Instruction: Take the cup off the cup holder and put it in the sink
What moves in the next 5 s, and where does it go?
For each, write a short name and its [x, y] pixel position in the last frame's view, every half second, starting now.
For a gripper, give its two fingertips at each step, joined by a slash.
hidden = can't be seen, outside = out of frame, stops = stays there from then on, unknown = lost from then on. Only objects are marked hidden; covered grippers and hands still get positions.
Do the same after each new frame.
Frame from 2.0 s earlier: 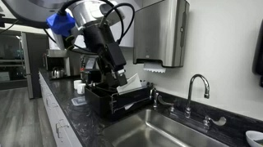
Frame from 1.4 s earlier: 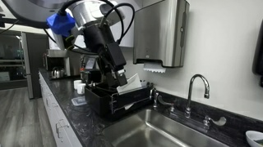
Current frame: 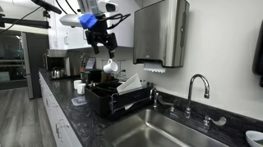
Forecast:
gripper: [113, 57]/[98, 54] [107, 61]/[91, 56] [108, 62]/[92, 56] [106, 58]/[91, 54] [109, 57]/[95, 55] [113, 61]/[100, 59] [117, 65]/[104, 63] [117, 65]/[105, 64] [116, 64]/[104, 64] [113, 66]/[101, 65] [111, 67]/[99, 66]

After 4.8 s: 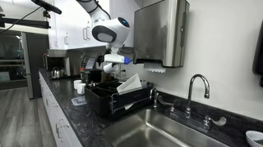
white mug: [111, 67] [110, 67] [108, 66] [109, 67] [109, 67] [108, 64] [107, 61] [106, 58] [102, 63] [101, 67] [107, 64]
gripper: [112, 67]/[100, 66] [109, 65]/[97, 64] [108, 64]/[95, 64] [112, 67]/[99, 67] [109, 69]/[99, 69] [105, 70]/[101, 70] [105, 69]/[104, 69] [105, 66]/[104, 66] [99, 68]/[98, 68] [95, 71]/[95, 71] [103, 65]/[102, 65]

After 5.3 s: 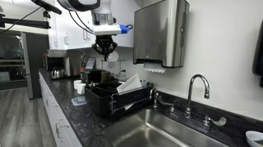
white mug: [112, 60] [123, 63] [130, 79] [130, 96] [130, 113] [130, 126] [131, 129] [141, 137] [148, 142] [154, 145] hidden
gripper: [107, 60]/[107, 60] [118, 63]/[117, 63] [123, 78]/[123, 78] [121, 102]/[120, 102] [122, 122]/[121, 122] [124, 124]/[123, 124] [124, 127]/[123, 127] [133, 137]/[132, 137] [146, 145]/[145, 145] outside outside

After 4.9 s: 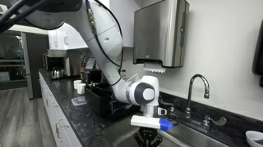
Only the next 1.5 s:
gripper: outside outside outside/[142, 145] [162, 115]/[142, 115]

